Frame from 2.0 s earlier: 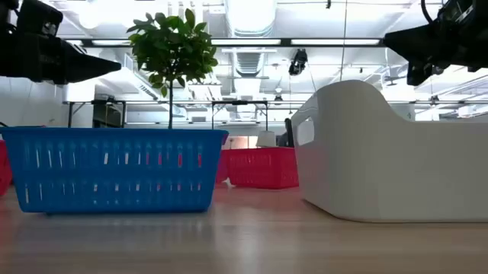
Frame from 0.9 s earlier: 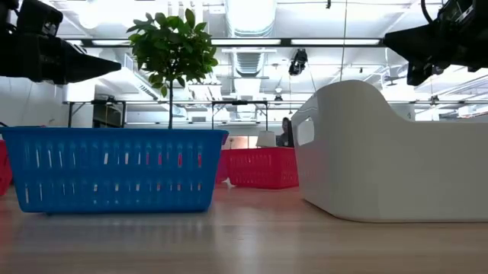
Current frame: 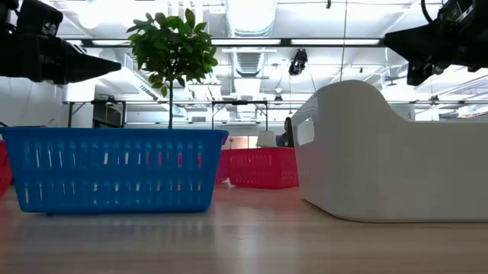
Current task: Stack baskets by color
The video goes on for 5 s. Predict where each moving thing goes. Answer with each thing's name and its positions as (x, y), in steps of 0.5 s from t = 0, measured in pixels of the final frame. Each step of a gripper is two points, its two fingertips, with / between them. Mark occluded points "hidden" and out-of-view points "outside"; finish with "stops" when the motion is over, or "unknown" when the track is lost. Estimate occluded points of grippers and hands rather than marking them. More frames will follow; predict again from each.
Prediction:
robot's left gripper: (118, 71)/(118, 71) (118, 71)/(118, 71) (118, 70)/(118, 70) (118, 53)/(118, 53) (107, 7)/(107, 7) outside outside outside stops
robot's right gripper: (380, 54)/(380, 55) (380, 54)/(380, 55) (380, 54)/(380, 55) (381, 50)/(380, 52) (362, 39)/(362, 40) (329, 45)/(329, 47) (278, 63)/(278, 64) (275, 92)/(275, 94) (311, 132)/(295, 128) (314, 161)/(300, 157) (304, 163)/(304, 163)

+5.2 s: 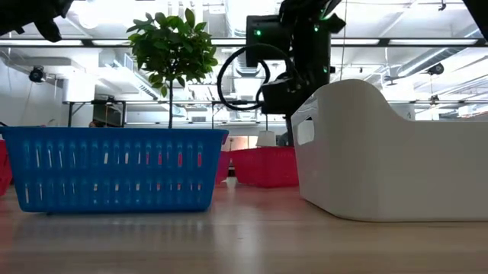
red plastic basket: (271, 167) (271, 113) (237, 70) (205, 66) (201, 93) (199, 125) (190, 153) (187, 164) stops
robot's right gripper: (307, 159)/(307, 159) (282, 103)/(282, 103) (238, 54)/(238, 54) (206, 49)/(206, 49) (202, 92)/(202, 92) (213, 117)/(213, 117) (205, 113)/(211, 113) (208, 77)/(212, 78) (260, 58)/(260, 59) (298, 40)/(298, 41) (316, 47)/(313, 54)

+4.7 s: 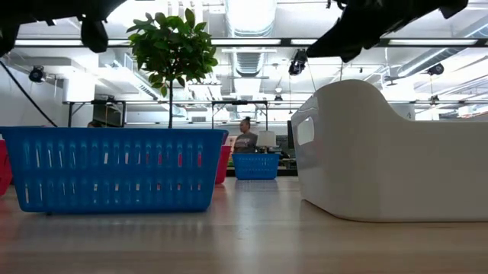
white plastic bin: (408, 158) (408, 158) (408, 158) (408, 158) (408, 158) (398, 123) (383, 65) (315, 60) (356, 87) (389, 110) (389, 116)
robot's right gripper: (307, 51)/(306, 53) (330, 40)/(323, 52) outside/(355, 7) outside/(457, 47) outside/(475, 156) outside (427, 71)/(427, 71) (332, 66)/(332, 66) (376, 92)/(376, 92) (403, 121)/(403, 121) (401, 129)/(400, 129)

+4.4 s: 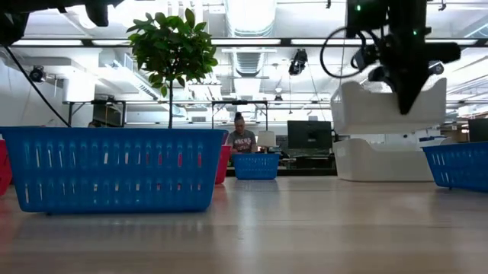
white plastic bin: (389, 109) (389, 114) (389, 120) (389, 126) (387, 136) (391, 152) stops
robot's left gripper: outside outside outside outside outside outside outside (180, 11)/(180, 11) (206, 15)/(206, 15) (168, 73)/(168, 73) (166, 129)/(154, 128)
robot's right gripper: (401, 116)/(401, 116) (402, 129)/(402, 129) (400, 129)/(400, 129) (402, 131)/(402, 131) (400, 140)/(399, 139) (407, 136)/(402, 135) (356, 109)/(356, 109) (349, 80)/(348, 82) (387, 61)/(377, 72) (384, 73)/(375, 81) (383, 74)/(374, 82)

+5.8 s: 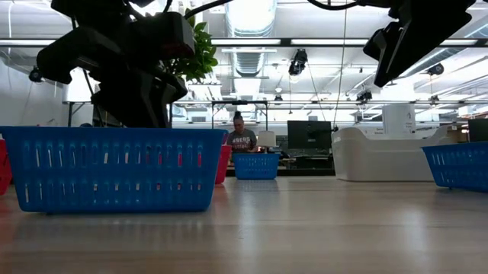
blue plastic basket: (113, 169) (156, 131) (224, 94) (254, 101) (258, 115) (257, 120) (257, 122) (256, 125) (256, 151) stops
robot's left gripper: (165, 140)/(160, 140) (191, 102)/(191, 102) (218, 58)/(218, 58) (227, 96)/(228, 96) (232, 104)/(232, 104) (230, 108)/(230, 108) (230, 111)/(230, 111) (230, 112)/(231, 112) (228, 113)/(233, 112) (236, 87)/(241, 86) outside
robot's right gripper: (388, 76)/(378, 84) (419, 63)/(403, 74) (442, 49)/(426, 57) (409, 24)/(404, 26) (409, 32)/(406, 34) (405, 30)/(402, 32) (404, 28)/(401, 30) (404, 28)/(401, 30) (404, 28)/(401, 30) (403, 36)/(400, 38) (317, 10)/(317, 10)

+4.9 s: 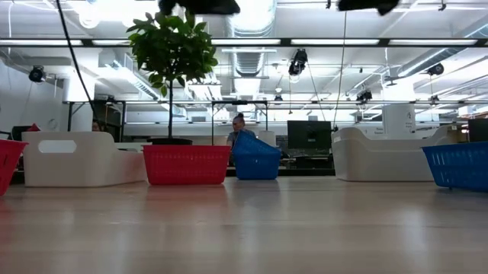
blue plastic basket: (256, 152) (259, 156) (261, 160) stops
robot's left gripper: (227, 11)/(232, 9) outside (172, 3)/(175, 2) (167, 8)/(170, 7) (169, 19)/(172, 17) (198, 38)/(198, 35) (131, 57)/(131, 57) (24, 5)/(24, 4) outside outside outside
robot's right gripper: (337, 8)/(337, 8) (254, 51)/(254, 51) (234, 114)/(234, 114) (234, 128)/(234, 128) (263, 68)/(263, 68) (325, 51)/(325, 51) outside (353, 9)/(353, 9) (357, 13)/(357, 13) stops

